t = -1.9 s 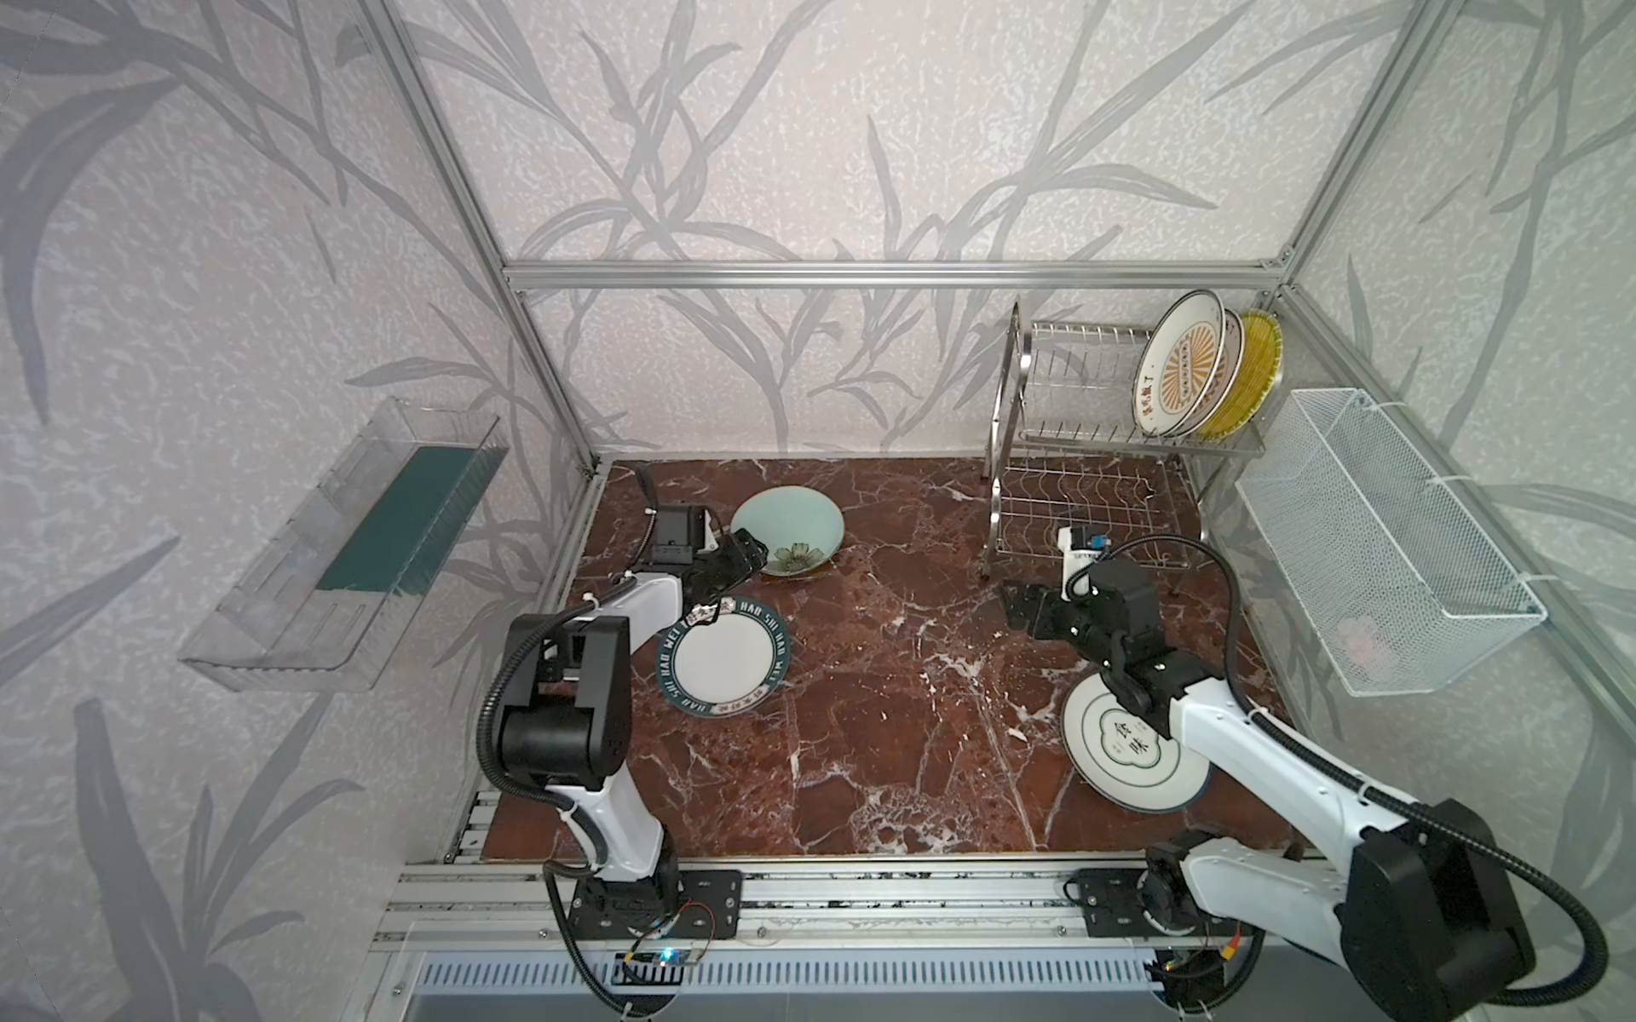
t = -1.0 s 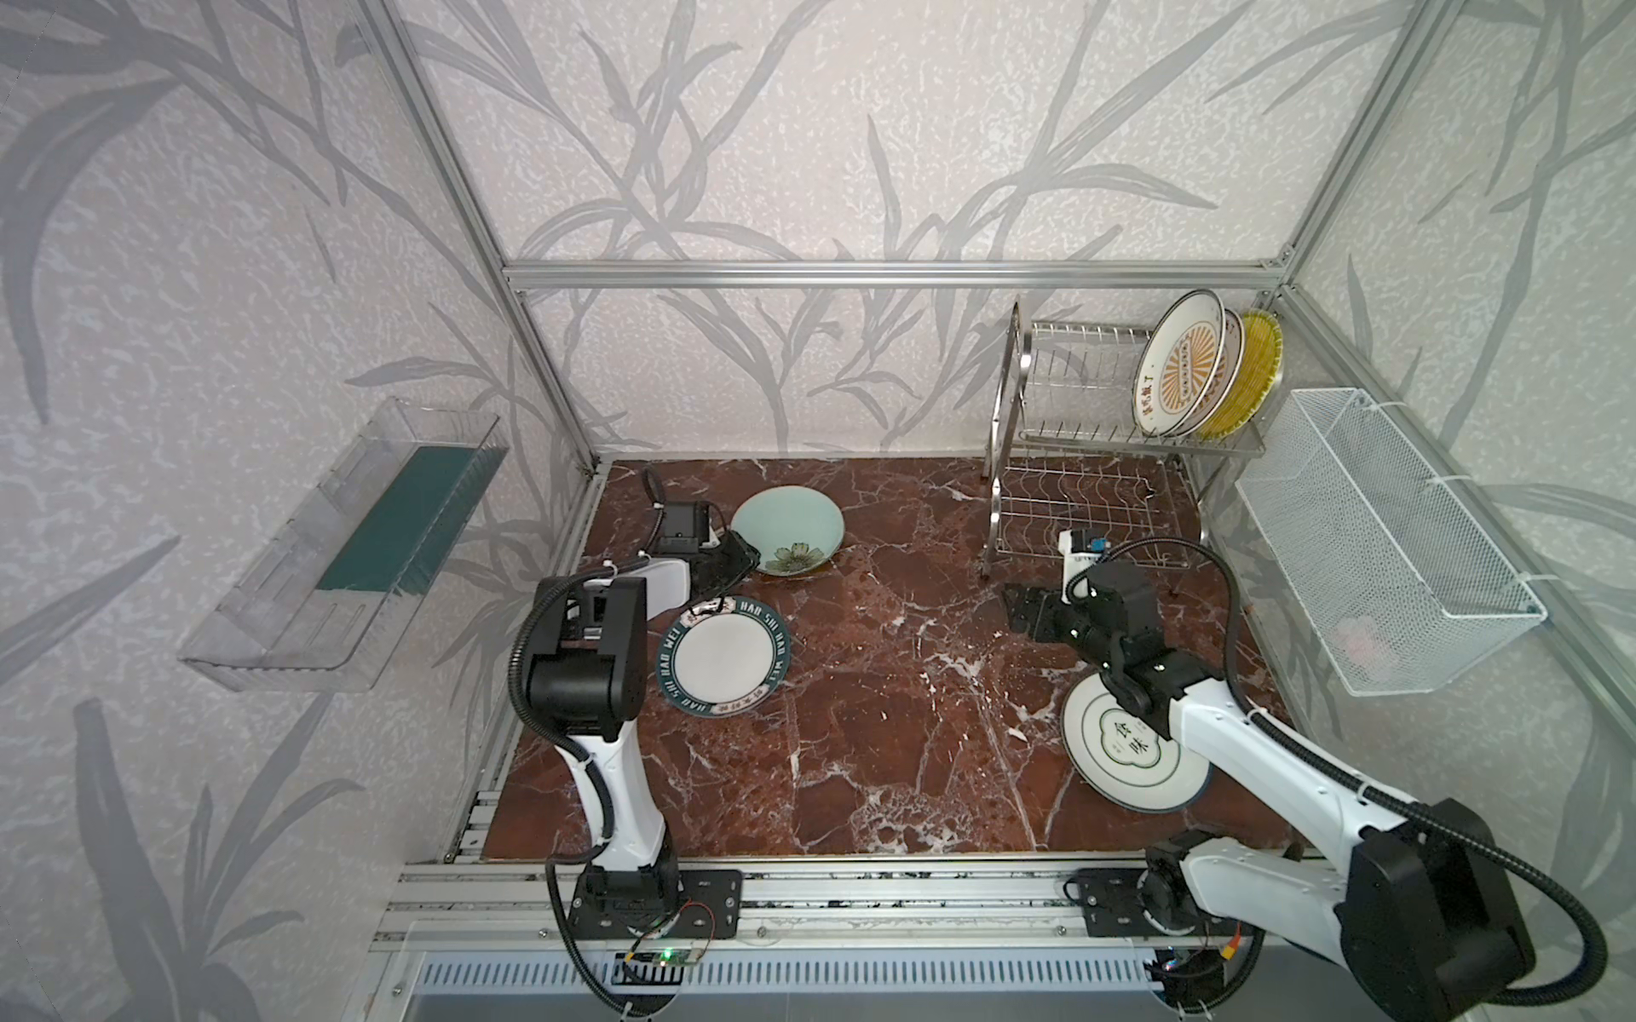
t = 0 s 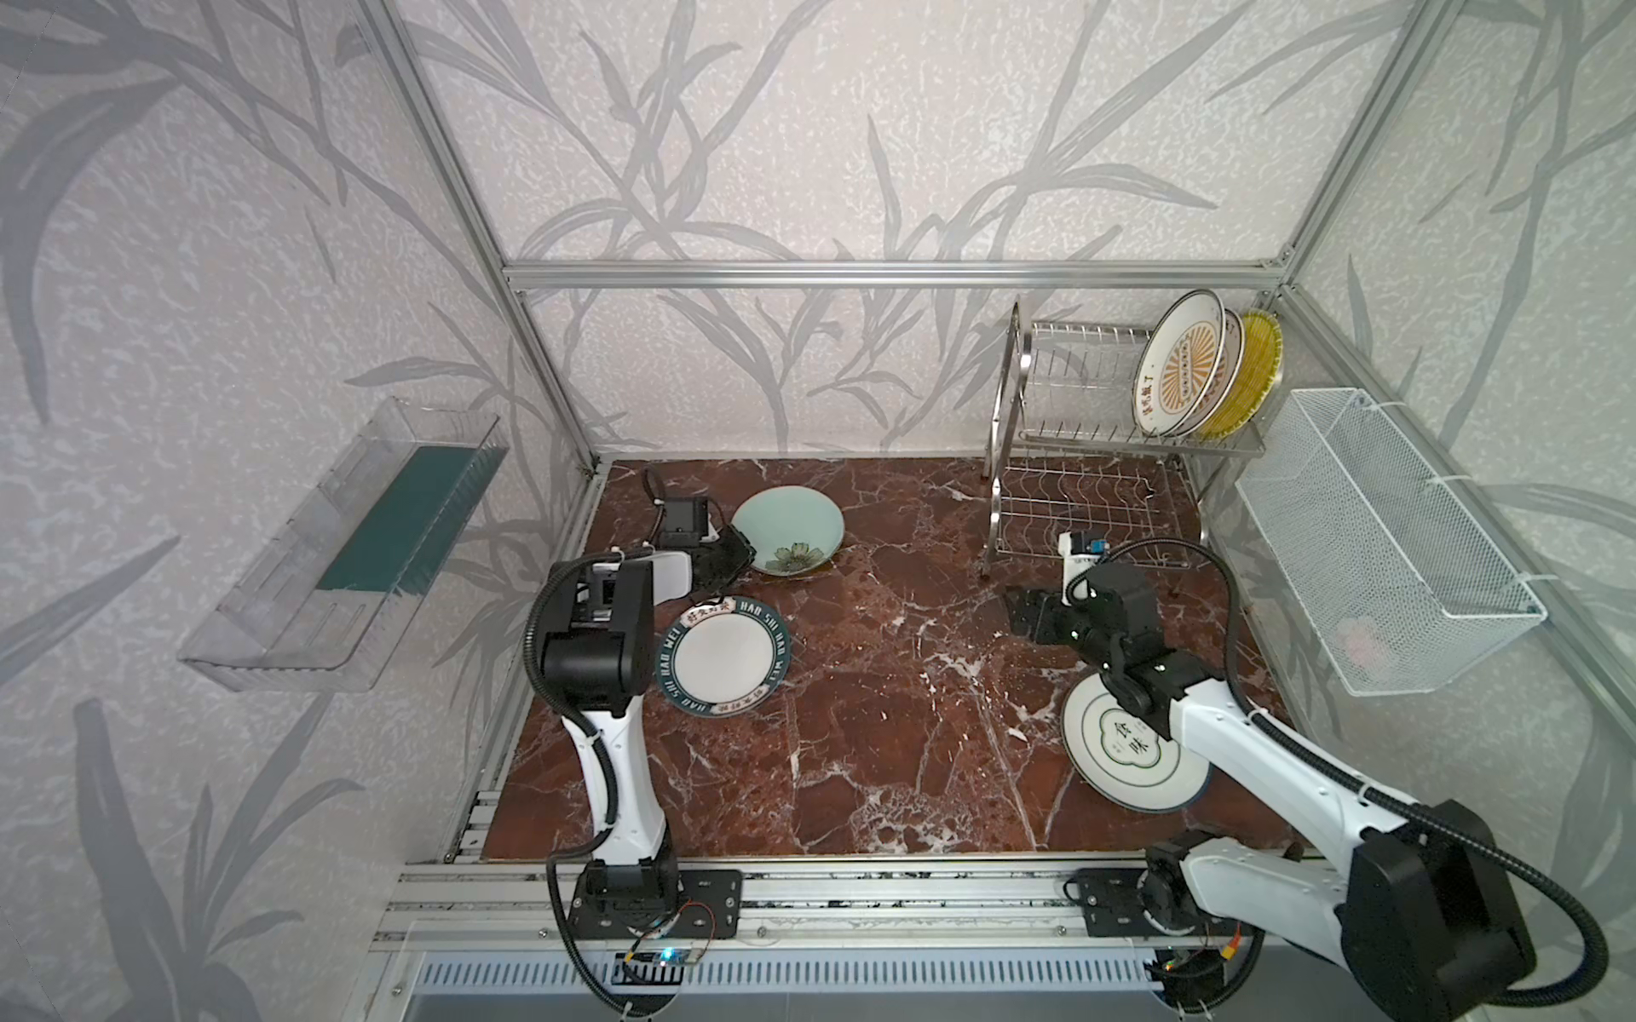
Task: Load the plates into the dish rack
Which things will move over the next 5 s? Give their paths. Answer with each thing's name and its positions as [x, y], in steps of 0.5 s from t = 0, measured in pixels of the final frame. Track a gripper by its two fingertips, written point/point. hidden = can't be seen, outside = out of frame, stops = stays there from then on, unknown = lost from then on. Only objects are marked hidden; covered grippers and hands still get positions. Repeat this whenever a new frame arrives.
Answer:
mint green plate with flower: [787, 529] [789, 529] [792, 528] [797, 527] [808, 532] [823, 542] [839, 551] [857, 561] [885, 586] [906, 609] [913, 616]
robot's left gripper: [746, 558]/[753, 551] [748, 557]/[751, 553] [751, 552]/[752, 551] [756, 546]/[756, 546] [765, 547]/[765, 547] [779, 557]/[779, 557] [797, 561]/[797, 561] [810, 561]/[810, 561] [839, 577]/[839, 577] [861, 606]/[861, 606] [867, 610]/[867, 610]

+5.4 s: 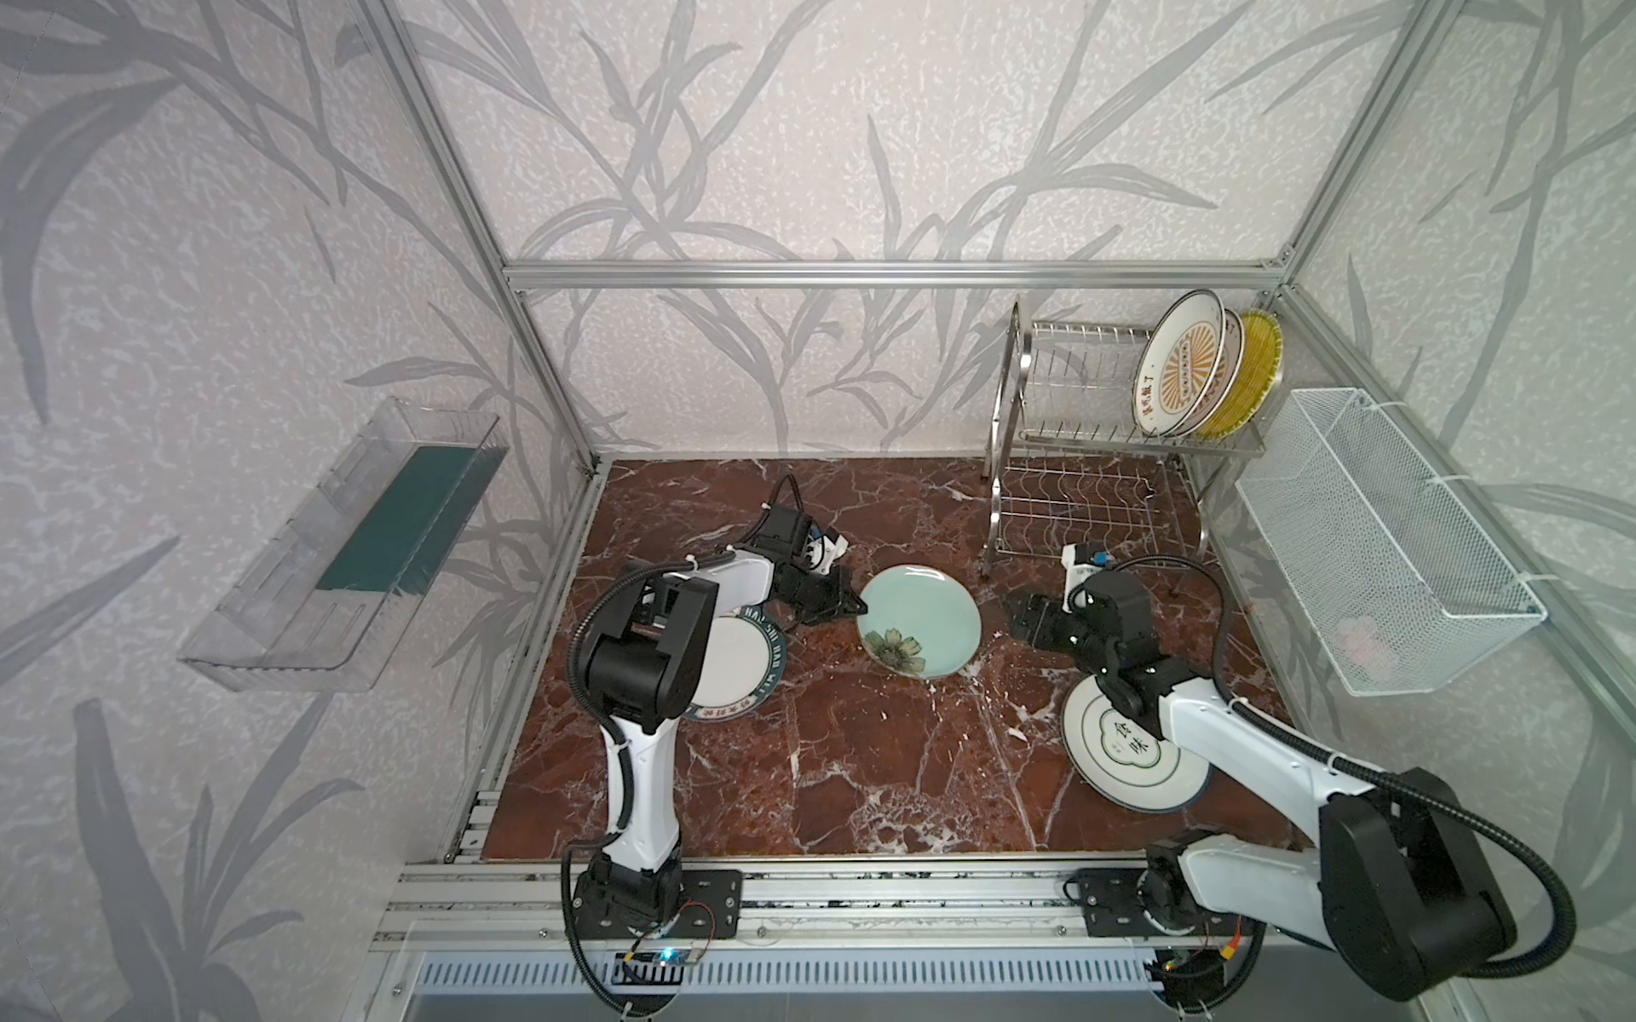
mint green plate with flower: [918, 621] [918, 621] [919, 621] [925, 623] [936, 629] stops
robot's left gripper: [866, 610]/[866, 610] [861, 614]/[865, 612] [863, 611]/[871, 608] [874, 611]/[879, 611] [885, 614]/[885, 614] stops
robot's right gripper: [1005, 599]/[1048, 607] [1004, 599]/[1047, 608] [1004, 598]/[1047, 607] [1003, 597]/[1046, 606] [1009, 599]/[1051, 609] [1011, 614]/[1047, 630] [999, 620]/[1031, 639] [986, 617]/[1012, 636] [980, 616]/[1001, 635] stops

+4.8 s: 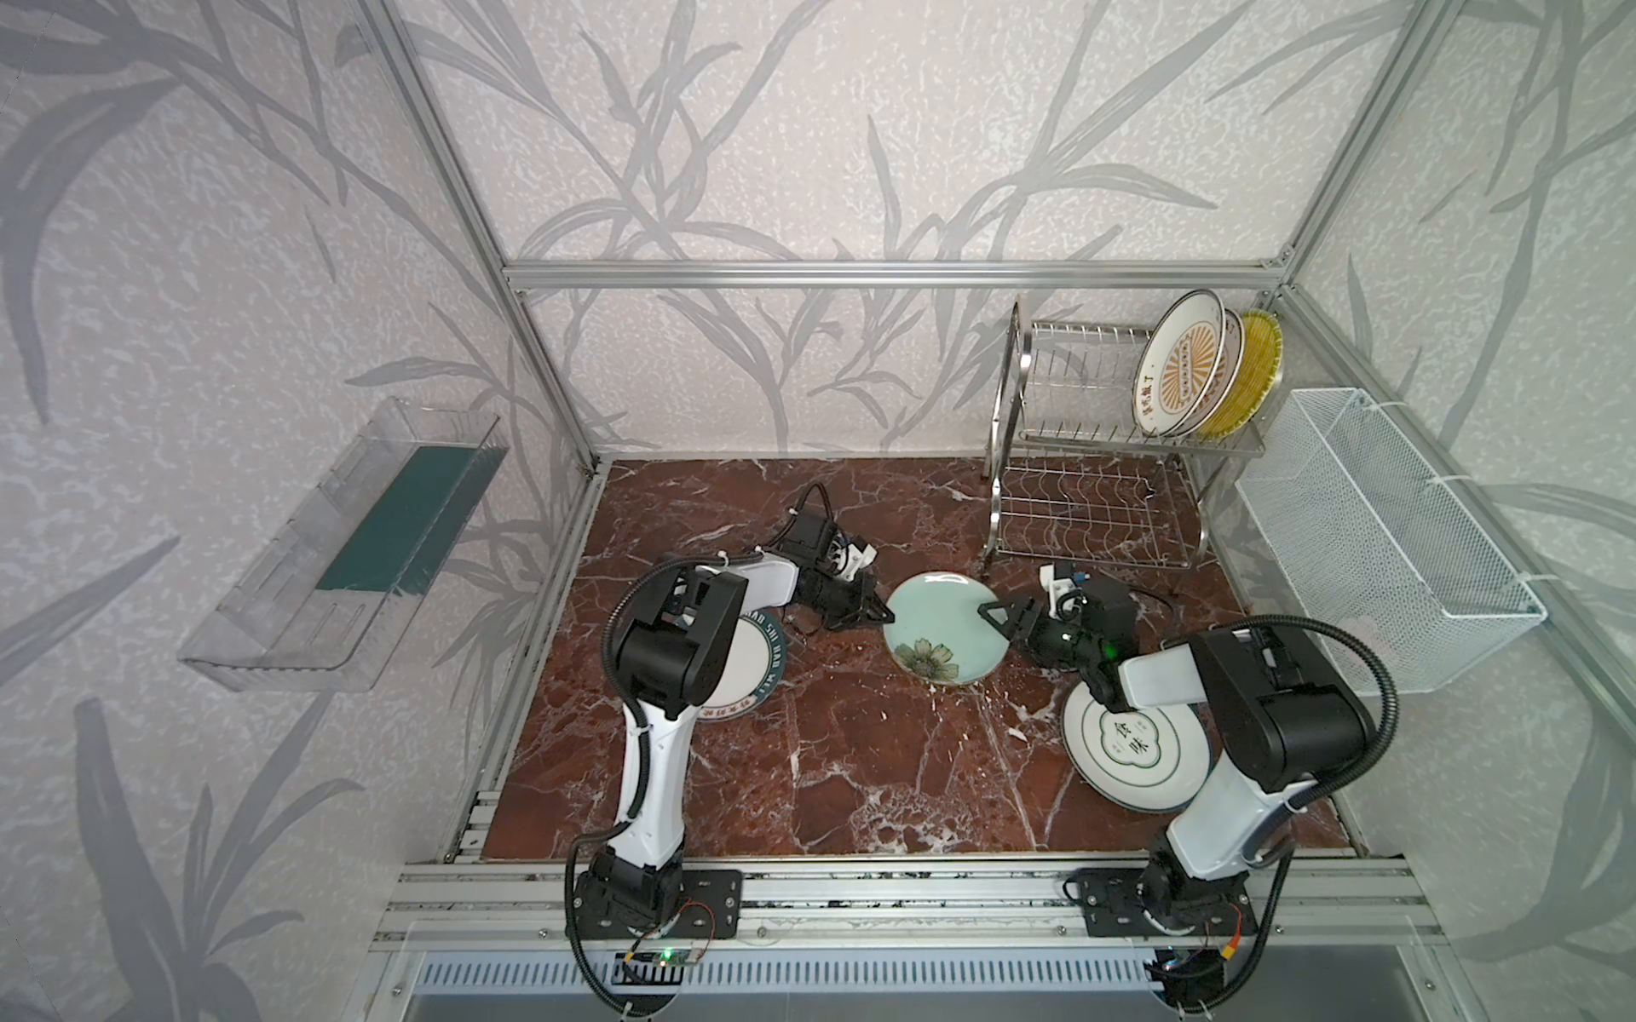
mint green plate with flower: [946, 629] [946, 629] [946, 629] [938, 629] [934, 623] [937, 618] [942, 613] [946, 608] [949, 602] stops
robot's left gripper: [895, 620]/[895, 620] [894, 621]/[894, 621] [894, 621]/[894, 621] [894, 619]/[899, 617] [898, 611]/[908, 607] [905, 604]/[907, 603] [909, 598]/[910, 597] [911, 596]/[912, 595] [914, 591]/[915, 590] stops

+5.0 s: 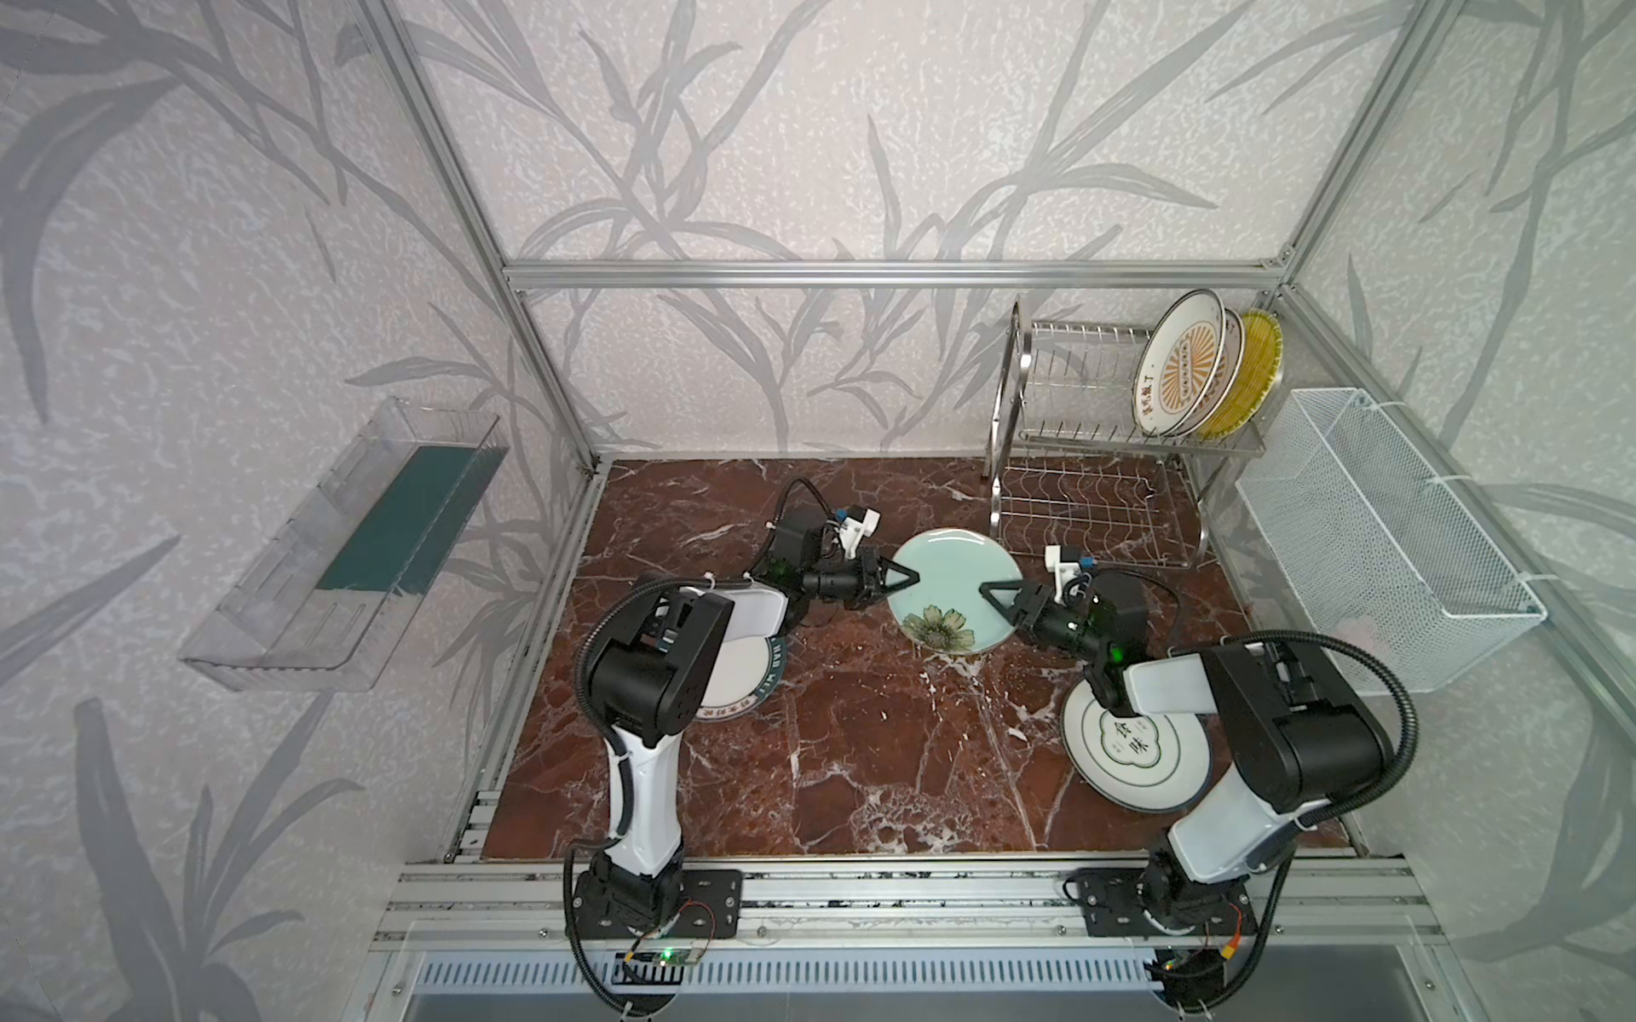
mint green plate with flower: [953, 590] [953, 590] [953, 588] [955, 589] [965, 590] [984, 571] [1028, 514] [1089, 439] [1122, 386] [1158, 365] [1165, 358]
robot's left gripper: [918, 580]/[918, 579] [917, 578]/[918, 577] [918, 576]/[919, 576] [912, 582]/[921, 576] [897, 584]/[912, 579] [889, 579]/[905, 575] stops
robot's right gripper: [981, 588]/[989, 601] [979, 581]/[983, 591] [979, 585]/[980, 589] [979, 586]/[980, 590] [992, 585]/[994, 589] [1015, 565]/[1019, 568] [1060, 507]/[1065, 510] [1123, 438]/[1128, 441] [1163, 385]/[1168, 388] [1198, 365]/[1207, 369] [1195, 354]/[1206, 358]

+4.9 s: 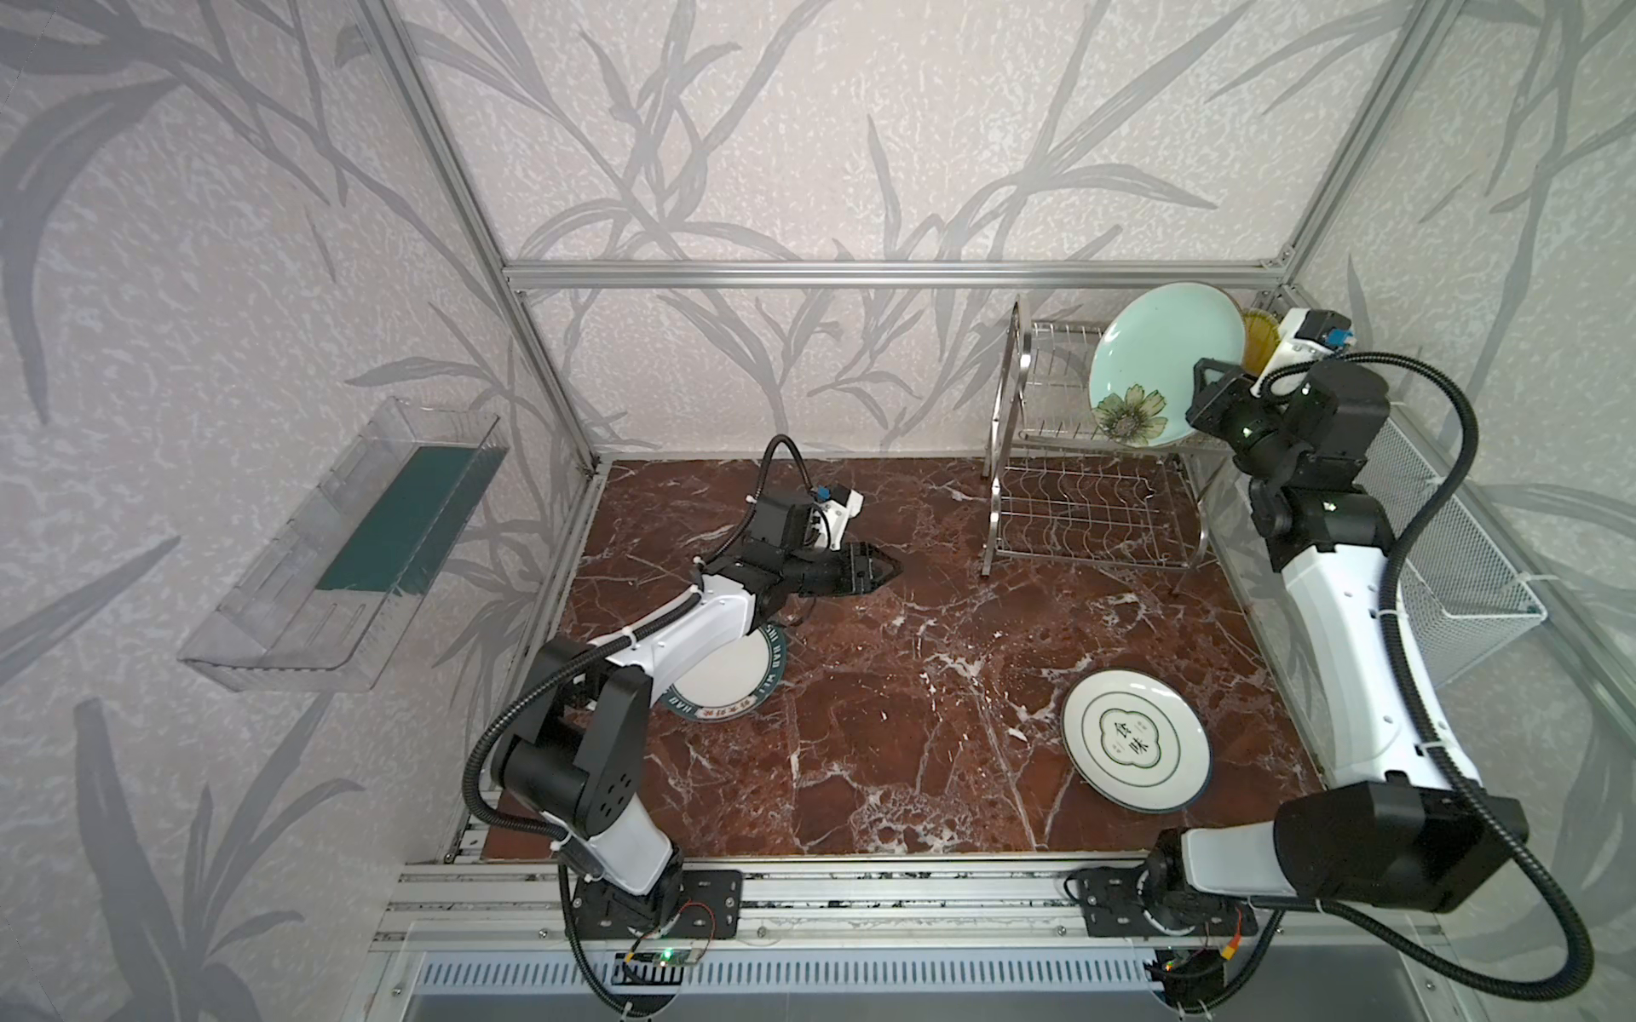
mint green plate with flower: [1168, 365] [1150, 327] [1141, 332] [1131, 339] [1132, 342] [1132, 352] stops
robot's right gripper: [1197, 362]/[1208, 366] [1183, 321]/[1196, 324] [1163, 321]/[1177, 323] [1146, 331]/[1161, 331] [1156, 332]/[1171, 332] [1153, 341]/[1167, 341] [1150, 347]/[1164, 348] [1149, 348]/[1163, 348] [1136, 337]/[1176, 339] [1136, 310]/[1193, 311] [1148, 309]/[1207, 309]

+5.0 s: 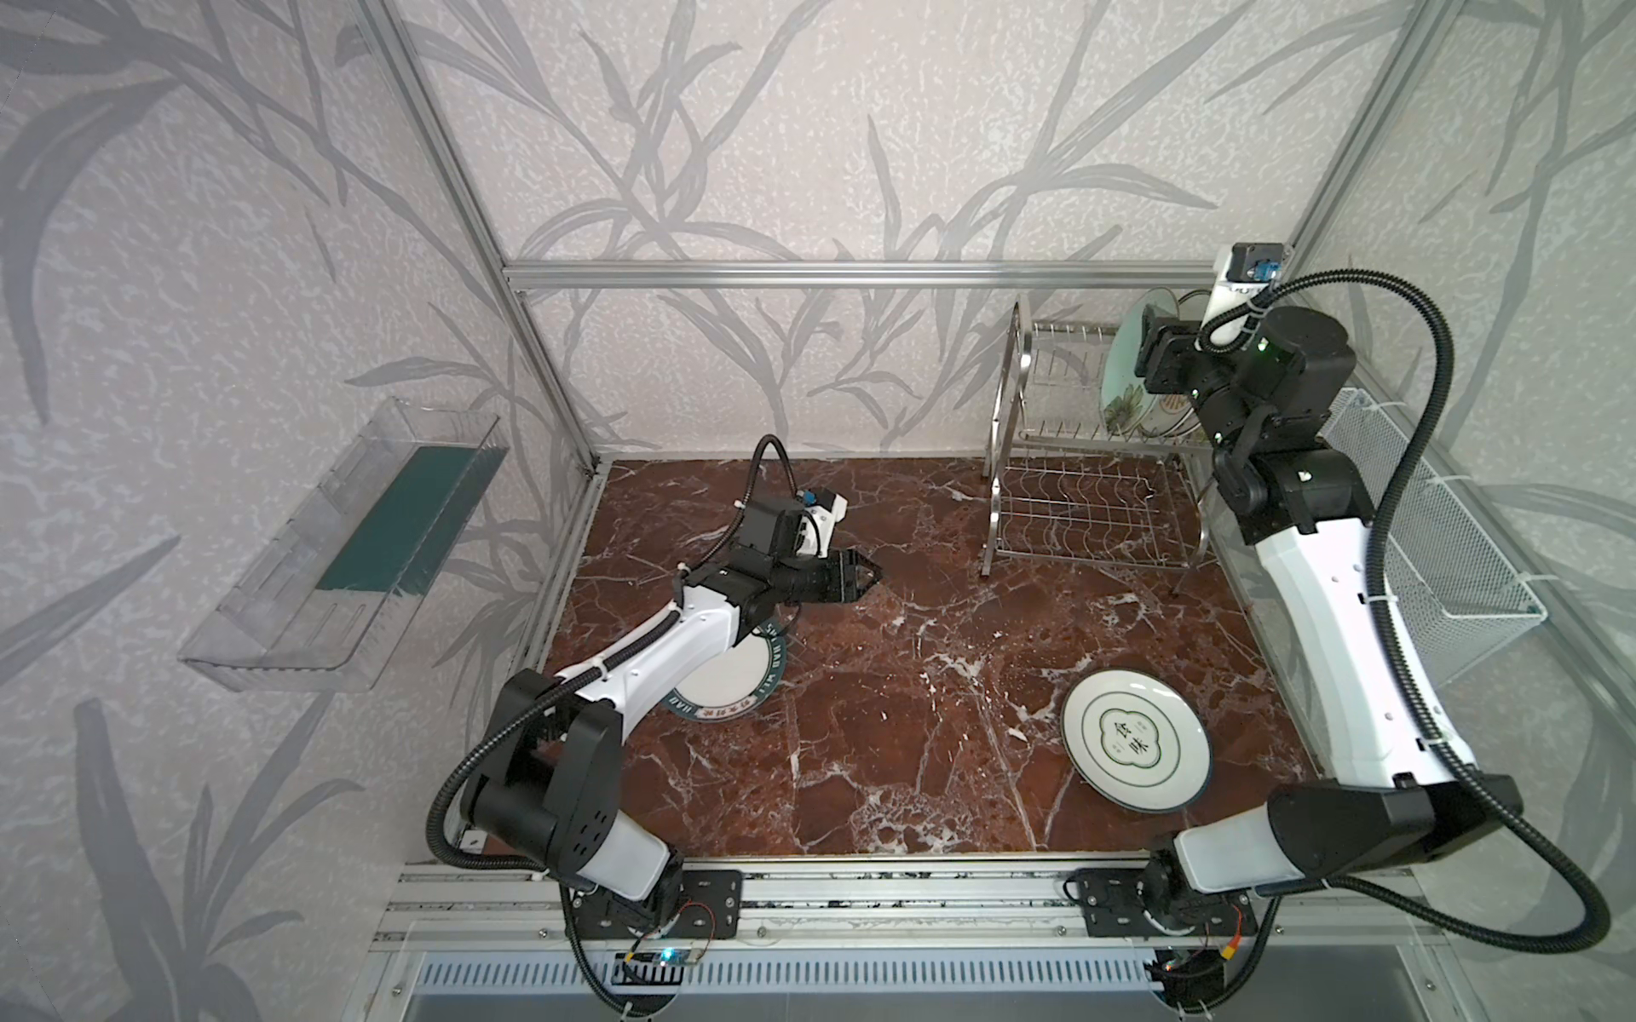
white plate with dark green rim: [721, 659] [721, 659] [721, 659] [721, 659] [721, 659] [727, 655] [767, 634] [844, 608] stops
robot's left gripper: [862, 574]/[881, 574] [838, 573]/[858, 572] [741, 599]/[762, 588] [661, 638]/[687, 620] [638, 673]/[664, 653] [661, 683]/[685, 663] [707, 657]/[728, 644] [786, 630]/[807, 624] stops
robot's right gripper: [1148, 309]/[1207, 309] [1089, 386]/[1135, 383] [994, 485]/[1030, 475] [938, 567]/[971, 554] [927, 585]/[960, 573] [927, 586]/[960, 574] [925, 590]/[958, 579] [919, 605]/[951, 602] [915, 614]/[943, 620] [904, 615]/[930, 624] [895, 604]/[912, 612]

